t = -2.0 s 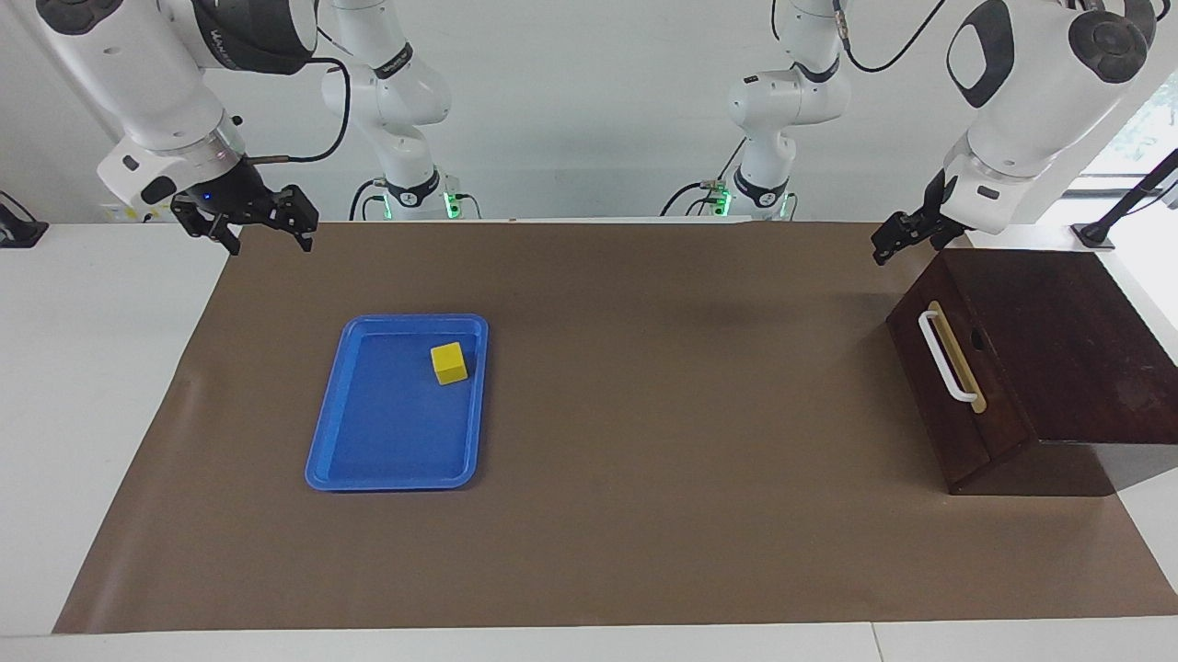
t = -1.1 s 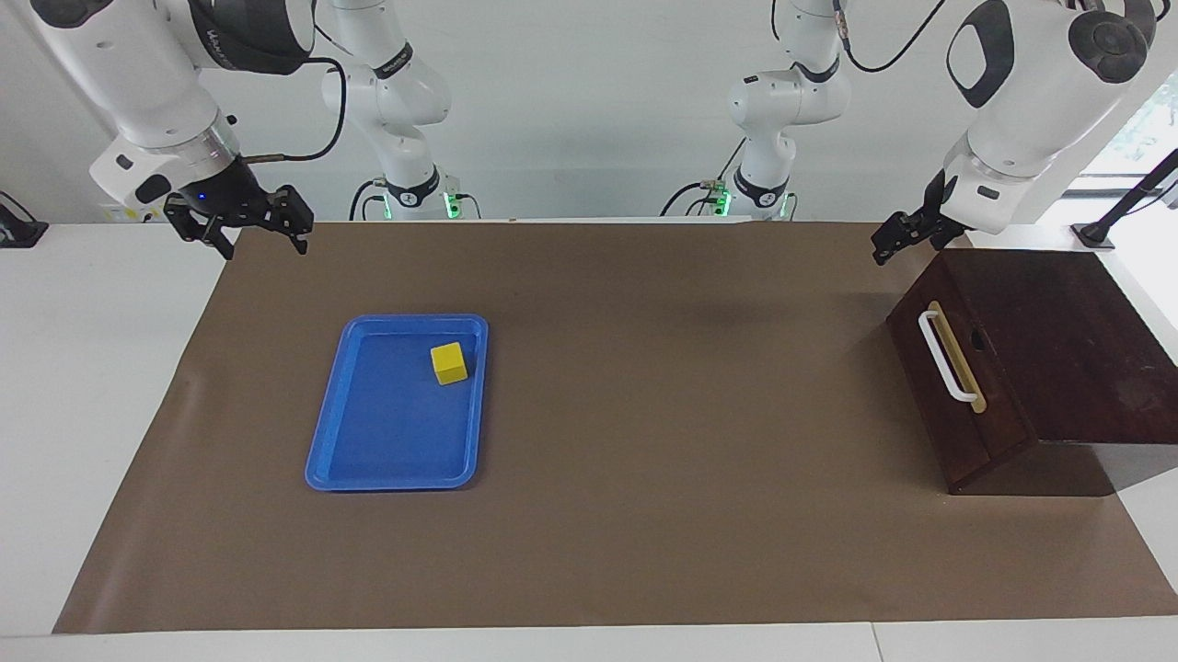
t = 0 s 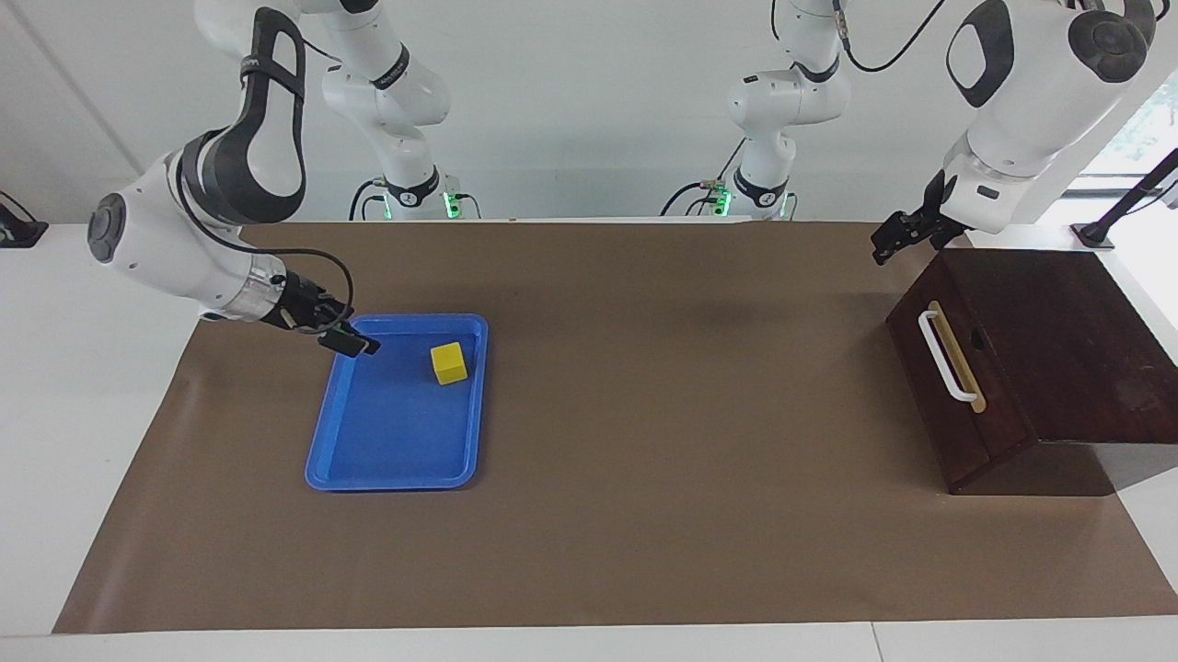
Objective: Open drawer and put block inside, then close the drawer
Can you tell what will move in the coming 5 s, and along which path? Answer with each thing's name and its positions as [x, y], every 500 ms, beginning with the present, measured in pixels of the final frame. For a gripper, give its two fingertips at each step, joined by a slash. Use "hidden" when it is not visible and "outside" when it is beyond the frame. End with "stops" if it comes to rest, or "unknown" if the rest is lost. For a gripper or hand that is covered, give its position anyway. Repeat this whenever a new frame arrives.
robot's right gripper: [353, 316]/[377, 349] [402, 346]/[414, 387] [421, 353]/[429, 396] [434, 351]/[445, 394] [440, 350]/[452, 392] [419, 350]/[425, 395] [424, 330]/[426, 374] [441, 334]/[438, 376] [453, 343]/[450, 384] stops

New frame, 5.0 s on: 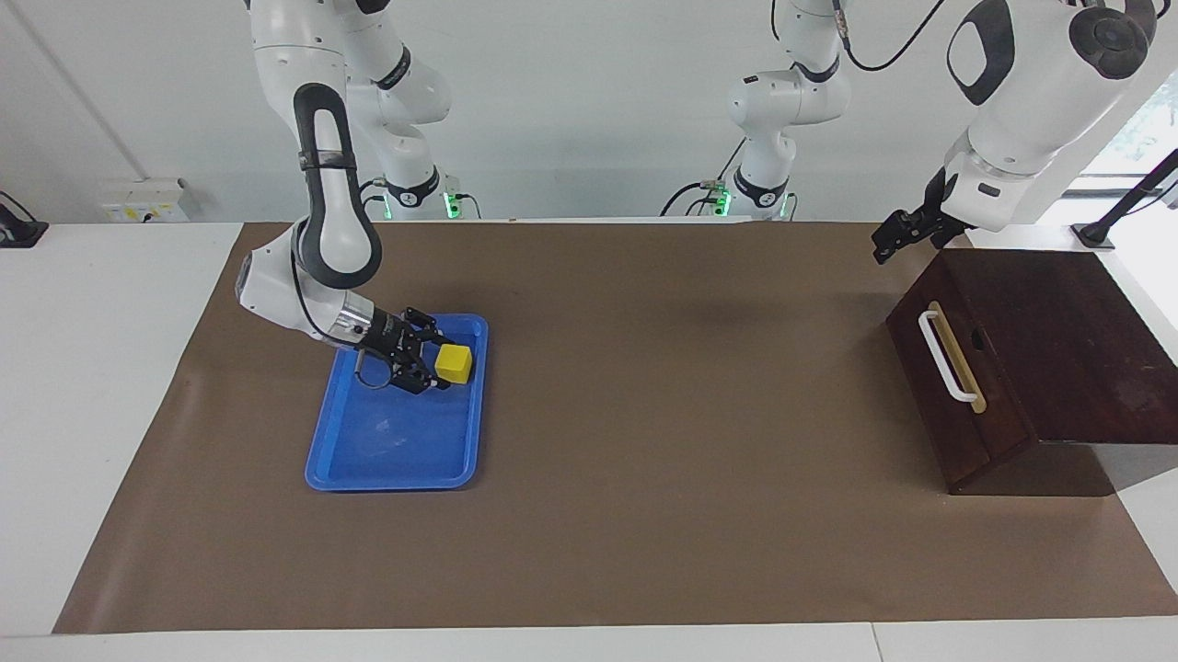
yellow block: [453, 364] [453, 368] [453, 368] [454, 369] [469, 361] [526, 341] [561, 327] [564, 326] [564, 332] [594, 335] [604, 336]
wooden drawer with white handle: [1014, 359] [1014, 359] [1014, 359] [1014, 359] [1014, 359] [999, 359] [942, 363] [922, 364] stops
robot's left gripper: [882, 258]/[935, 244] [882, 258]/[935, 244] [888, 264]/[941, 249] [879, 336]/[940, 323] [894, 370]/[953, 358] [881, 376]/[938, 366] [791, 379]/[846, 370] [793, 372]/[849, 361] [754, 340]/[793, 312] [644, 343]/[643, 300] [644, 360]/[631, 315]
robot's right gripper: [452, 348]/[449, 385] [454, 355]/[452, 381] [454, 356]/[452, 380] [454, 359]/[451, 383] [464, 348]/[463, 375] [527, 324]/[529, 352] [563, 309]/[567, 338] [561, 311]/[565, 340] [558, 317]/[561, 346] [600, 319]/[601, 348] [607, 321]/[608, 350]

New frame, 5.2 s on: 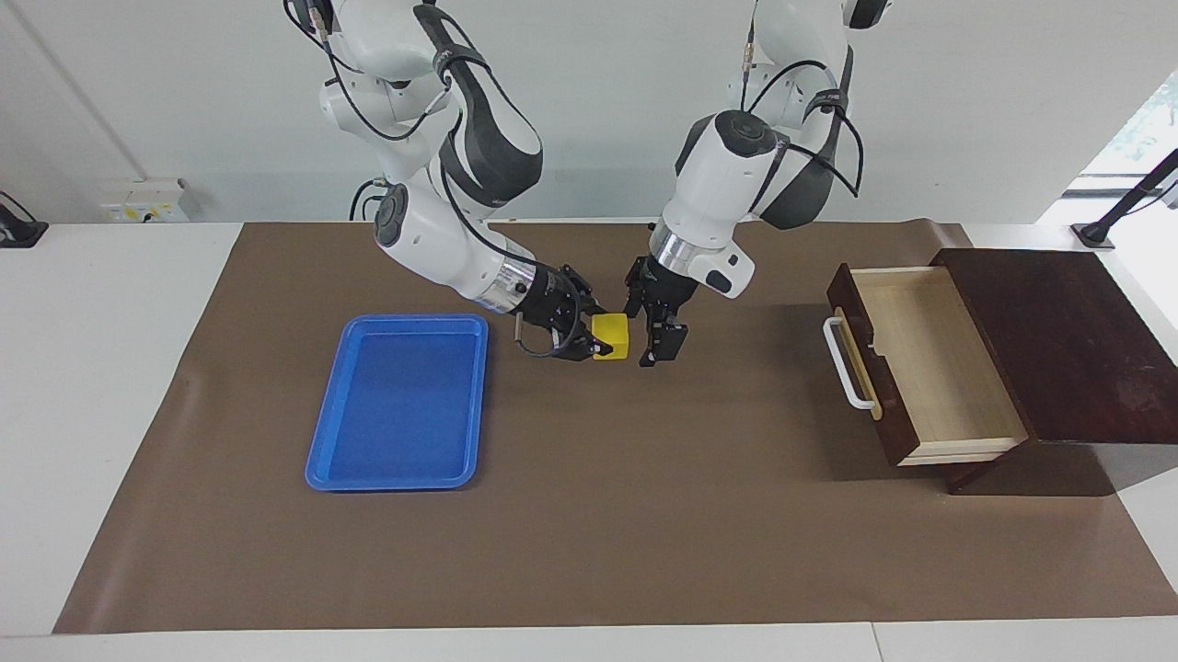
yellow block: [609, 336] [609, 336] [608, 340] [633, 345] [762, 344] [905, 334] [925, 350] [924, 364] [939, 363] [990, 360] hidden
wooden drawer with white handle: [922, 364] [922, 364] [922, 364] [922, 364] [922, 364] [922, 364] [922, 364] [922, 364] [937, 363] [991, 360] [1014, 359]
robot's left gripper: [646, 366]/[629, 322] [630, 365]/[615, 325] [622, 362]/[612, 335] [629, 362]/[620, 337] [786, 353]/[774, 325] [948, 341]/[935, 315] [942, 361]/[933, 336] [920, 365]/[909, 319] [866, 392]/[855, 345] [958, 391]/[939, 344] [972, 386]/[962, 340]
robot's right gripper: [607, 321]/[608, 350] [607, 321]/[608, 350] [605, 322]/[607, 351] [599, 315]/[599, 359] [594, 311]/[593, 363] [511, 318]/[512, 370] [398, 300]/[432, 332] [288, 287]/[347, 291] [239, 251]/[307, 244] [251, 270]/[316, 264] [242, 247]/[309, 243]

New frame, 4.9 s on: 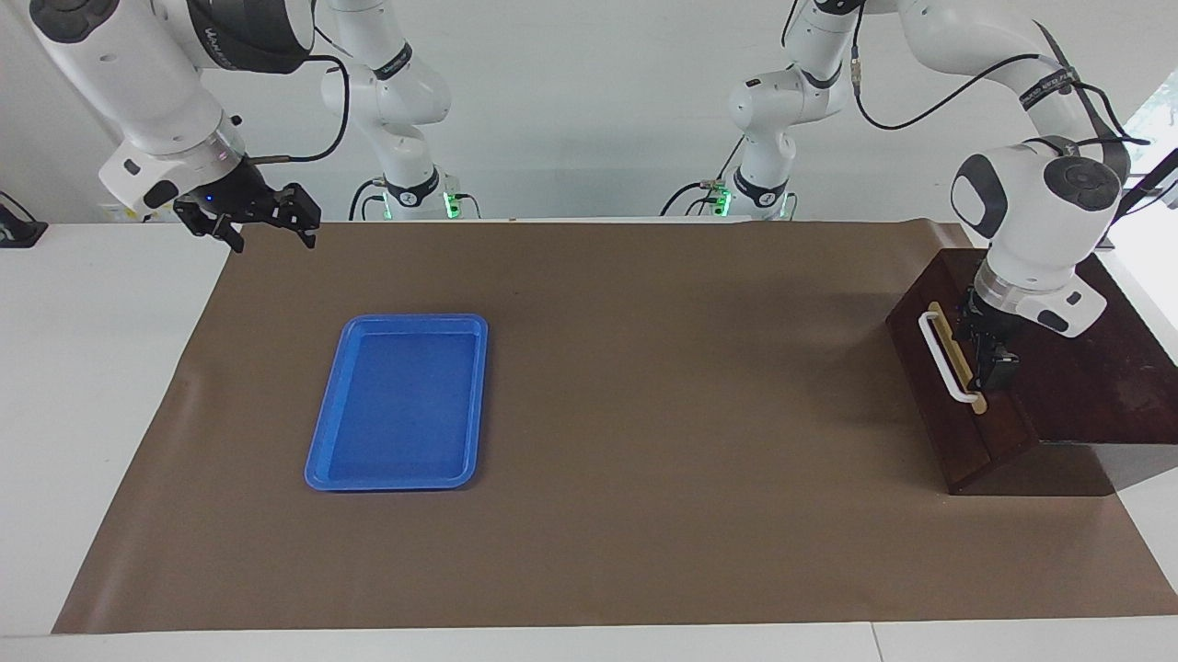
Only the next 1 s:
robot's left gripper: [979, 387]/[963, 341] [927, 338]/[950, 300] [854, 279]/[903, 261]

